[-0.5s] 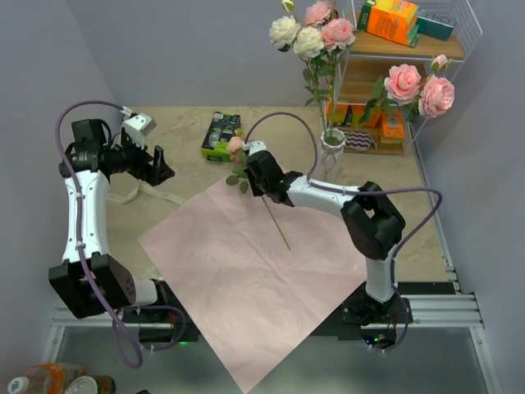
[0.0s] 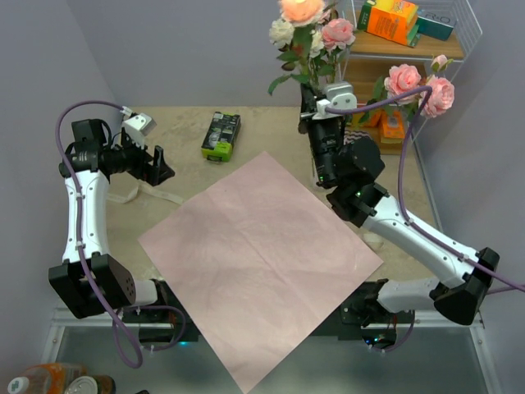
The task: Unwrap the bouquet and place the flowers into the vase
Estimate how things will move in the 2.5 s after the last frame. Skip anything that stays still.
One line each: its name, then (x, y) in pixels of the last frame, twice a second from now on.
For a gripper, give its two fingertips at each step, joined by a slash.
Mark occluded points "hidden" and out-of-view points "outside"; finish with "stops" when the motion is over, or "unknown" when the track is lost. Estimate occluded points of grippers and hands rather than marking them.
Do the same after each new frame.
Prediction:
peach rose stem: (305, 62) (327, 55) (350, 48) (349, 54) (367, 90) (336, 108)
robot's right gripper: (304, 83)/(304, 83) (342, 70)/(343, 70) (360, 57)/(361, 57) (345, 65)/(346, 65) (346, 82)/(372, 88) (300, 106)/(328, 99)

